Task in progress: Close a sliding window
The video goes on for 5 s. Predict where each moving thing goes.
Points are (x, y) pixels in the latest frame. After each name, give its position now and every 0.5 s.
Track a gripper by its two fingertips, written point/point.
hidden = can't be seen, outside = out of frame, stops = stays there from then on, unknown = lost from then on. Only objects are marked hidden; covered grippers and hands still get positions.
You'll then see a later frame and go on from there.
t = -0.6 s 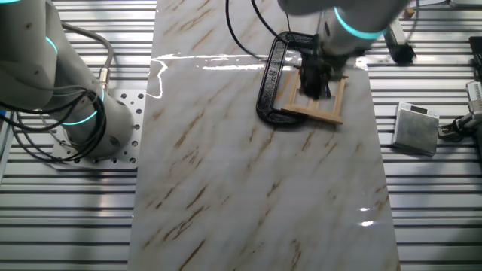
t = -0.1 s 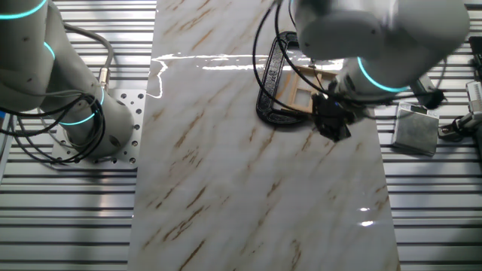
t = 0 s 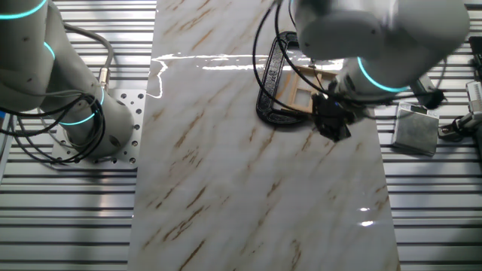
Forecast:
gripper: (316, 131)/(316, 131) (316, 131)/(316, 131) (317, 131)/(317, 131) (334, 157)/(334, 157) (343, 179)/(343, 179) (344, 184)/(344, 184) (345, 182)/(345, 182) (342, 180)/(342, 180) (342, 180)/(342, 180) (344, 188)/(344, 188) (343, 186)/(343, 186)

